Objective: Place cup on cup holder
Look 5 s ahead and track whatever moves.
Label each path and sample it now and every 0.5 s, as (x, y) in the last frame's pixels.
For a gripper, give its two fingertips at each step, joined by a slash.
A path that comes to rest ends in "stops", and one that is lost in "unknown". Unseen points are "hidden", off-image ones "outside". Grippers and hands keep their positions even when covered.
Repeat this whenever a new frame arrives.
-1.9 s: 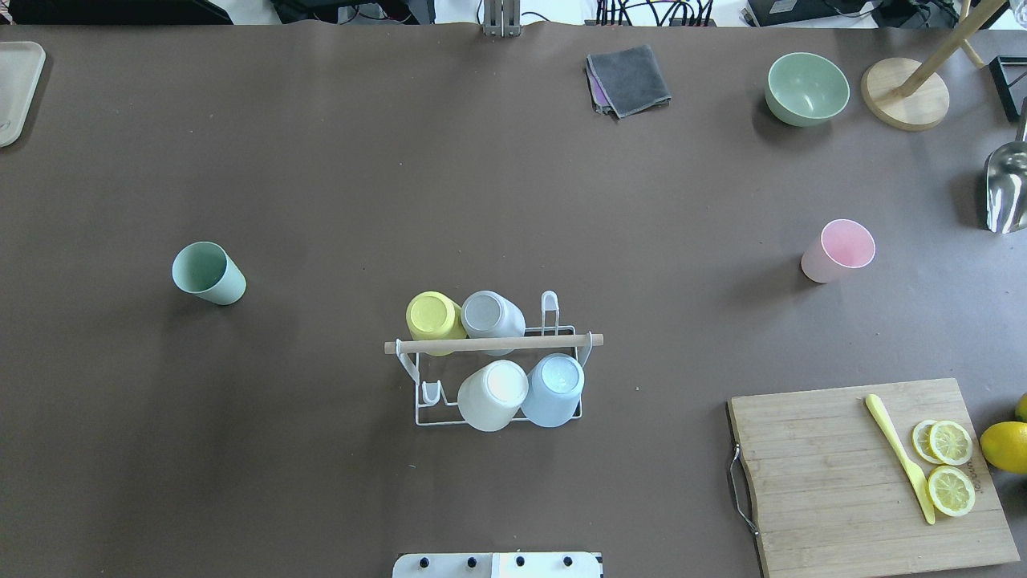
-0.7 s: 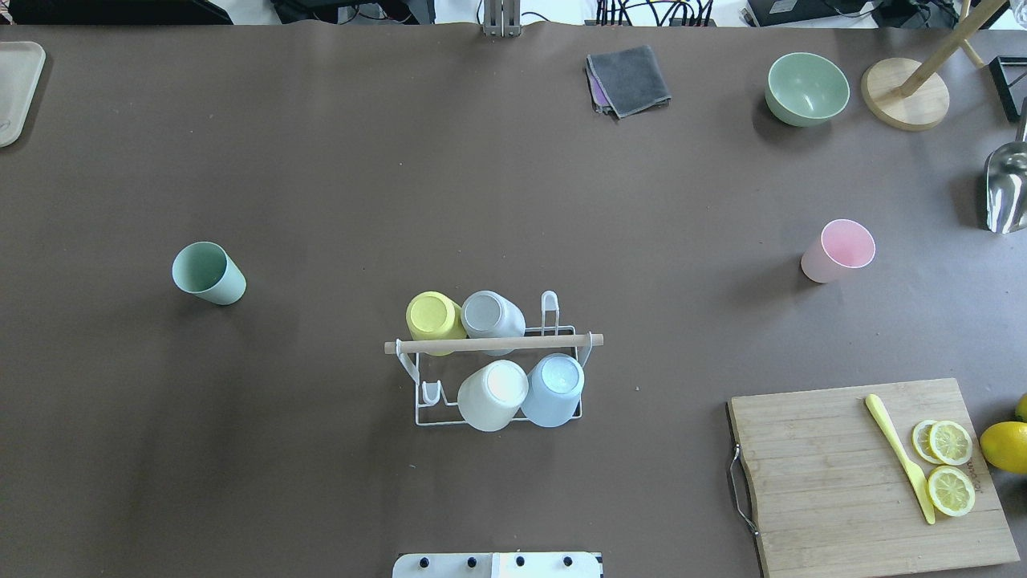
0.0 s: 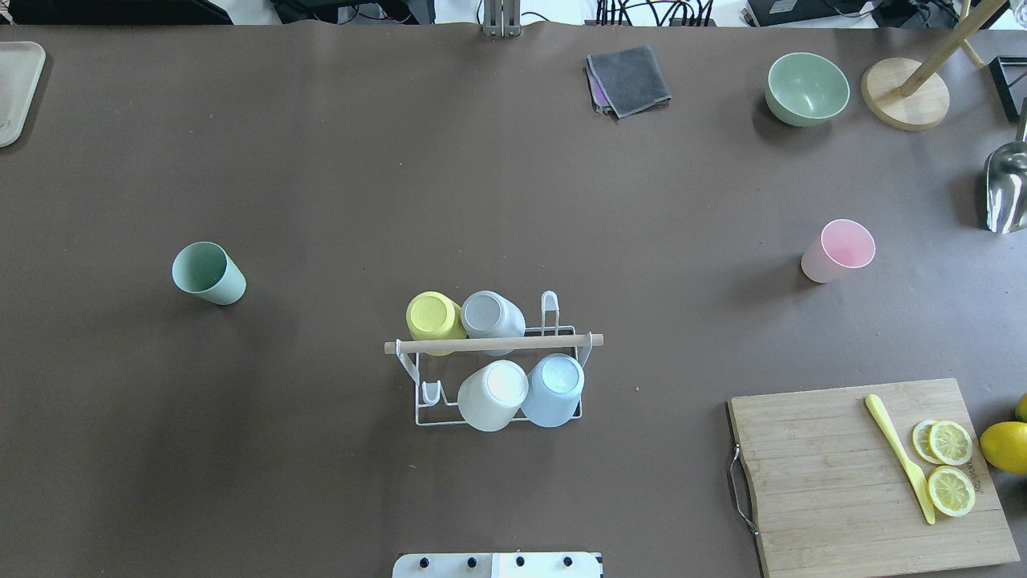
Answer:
robot's left gripper: outside outside outside (65, 90)/(118, 131) (210, 143)/(251, 194) (261, 200)/(285, 259) (235, 217)/(255, 277) (224, 206)/(243, 265) (216, 185)/(224, 245) (242, 158)/(242, 216) (236, 187)/(235, 244)
robot's right gripper: outside outside outside (993, 193)/outside (958, 165)/(1020, 142) (907, 179)/(966, 154) (834, 181)/(890, 153) (799, 188)/(849, 158) (784, 208)/(827, 176) (780, 229)/(816, 193) (785, 243)/(818, 205)

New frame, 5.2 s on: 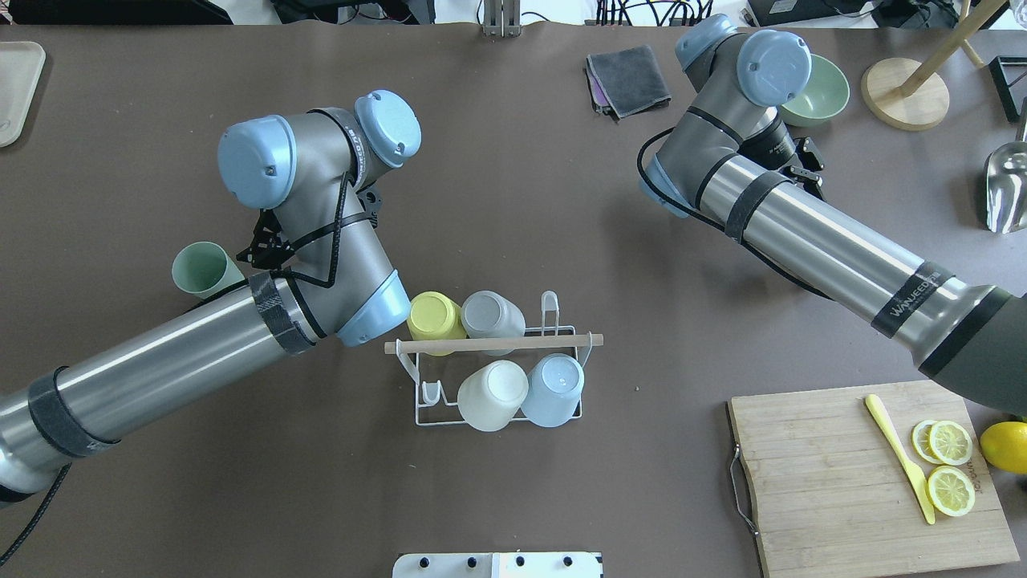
robot's left gripper: (239, 200)/(237, 257) (237, 218)/(235, 273) (237, 246)/(233, 301) (233, 265)/(228, 319) (223, 266)/(217, 320) (210, 258)/(201, 312) (201, 253)/(191, 307) (195, 255)/(185, 309) (196, 255)/(186, 308) (192, 256)/(181, 309) (187, 261)/(179, 306)
robot's right gripper: (785, 248)/(817, 211) (780, 260)/(811, 224) (778, 269)/(808, 232) (779, 270)/(808, 233) (781, 270)/(809, 232) (785, 271)/(812, 233) (799, 279)/(826, 241) (804, 283)/(831, 244) (803, 286)/(830, 247) (804, 291)/(830, 252) (810, 292)/(835, 252)

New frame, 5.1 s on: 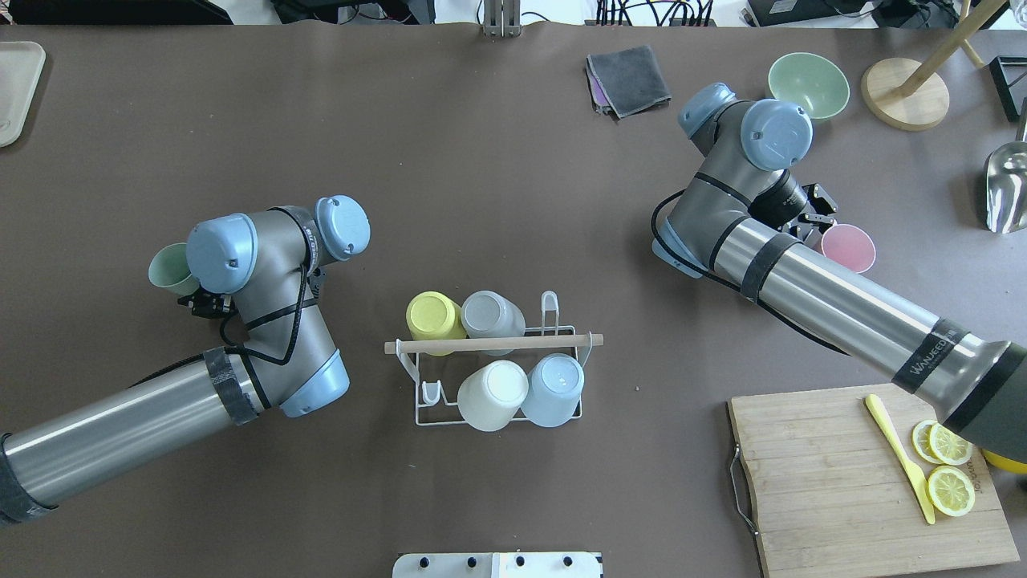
mint green cup: (188, 271) hidden (165, 177) (154, 162) (131, 135) (120, 102) (128, 60) (133, 29) (143, 33) (173, 95) (211, 187)
pink cup: (838, 255) (838, 255) (839, 255) (838, 242) (833, 218) (830, 201) hidden (715, 150) (666, 146) (633, 150) (600, 165)
robot's left gripper: (186, 262)/(178, 303) (177, 226)/(169, 267) (159, 184)/(152, 229) (117, 122)/(114, 174) (92, 86)/(107, 141) (106, 79)/(140, 128) (111, 37)/(151, 82) (125, 10)/(164, 57) outside/(179, 47) (205, 82)/(229, 142) (252, 180)/(268, 241)
robot's right gripper: (811, 293)/(836, 252) (813, 295)/(838, 255) (816, 294)/(838, 259) (821, 287)/(839, 257) (822, 260)/(842, 229) (778, 219)/(804, 192) (719, 181)/(747, 160) (682, 158)/(706, 136) (634, 148)/(657, 125) (597, 150)/(620, 126) (561, 180)/(583, 150)

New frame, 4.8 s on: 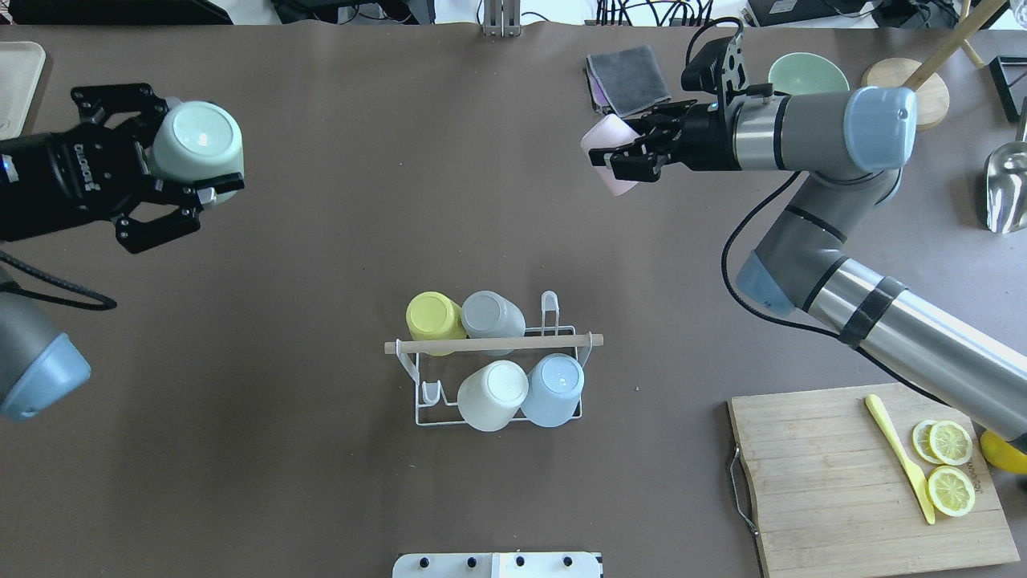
mint green cup: (197, 149) (229, 238) (232, 245) (337, 333) (406, 368) (424, 379) stops
pink cup: (615, 154) (580, 182) (574, 195) (562, 225) (543, 250) (543, 264) (546, 277) (551, 291) (553, 309) stops
robot's left gripper: (241, 156)/(259, 217) (252, 197)/(264, 261) (248, 187)/(263, 252) (346, 279)/(357, 343) (427, 331)/(438, 393) (442, 339)/(453, 401) (441, 345)/(452, 406) stops
robot's right gripper: (570, 172)/(593, 145) (554, 180)/(576, 148) (539, 206)/(564, 172) (533, 225)/(559, 189) (510, 254)/(537, 215) (510, 274)/(538, 233) (512, 283)/(539, 242) (516, 283)/(542, 242) (520, 293)/(556, 237) (548, 283)/(582, 228) (626, 277)/(651, 229)

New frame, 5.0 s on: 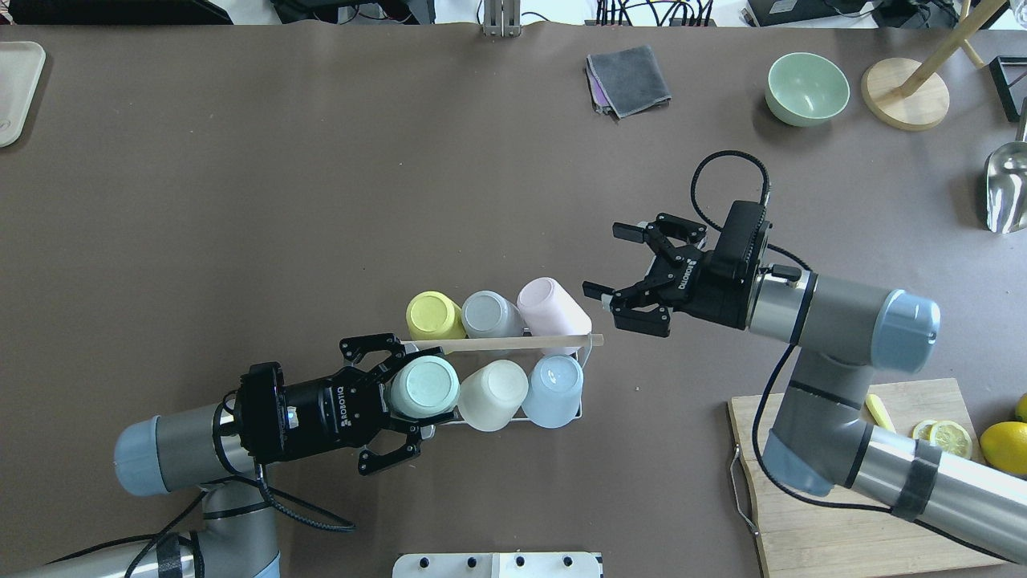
robot's left gripper: (440, 349)/(453, 407) (430, 340)/(447, 420) (428, 337)/(445, 417) (399, 298)/(420, 377) (348, 250)/(375, 326) (321, 210)/(352, 276) (284, 205)/(320, 261) (241, 225)/(281, 275) (219, 258)/(270, 297) (145, 260)/(209, 276) outside
robot's right gripper: (617, 278)/(642, 229) (746, 249)/(779, 222) (879, 215)/(935, 215) (1011, 227)/outside outside outside outside outside outside outside outside

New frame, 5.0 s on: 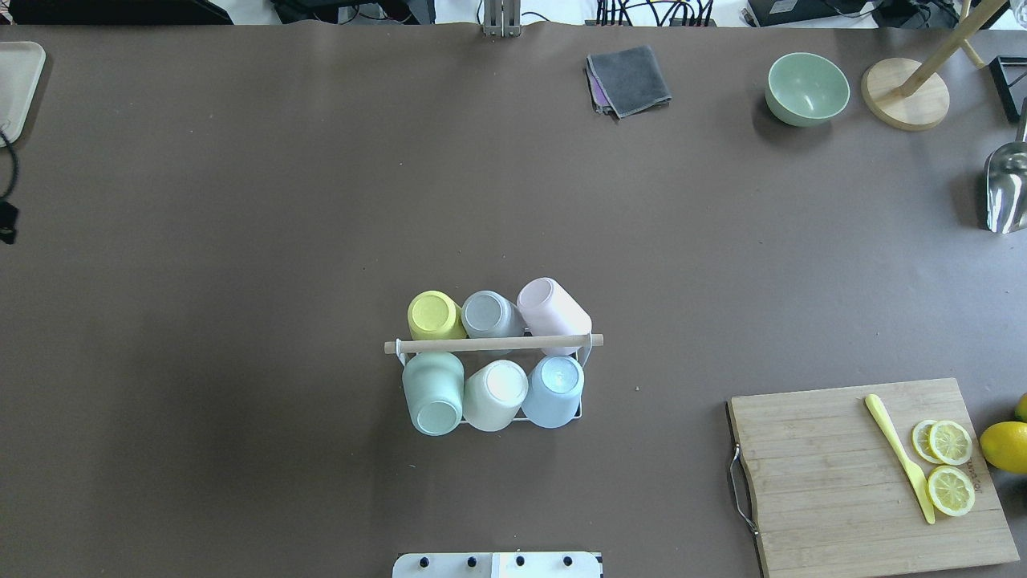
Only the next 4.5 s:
robot's left gripper: outside/(18, 240) outside outside outside outside outside stops

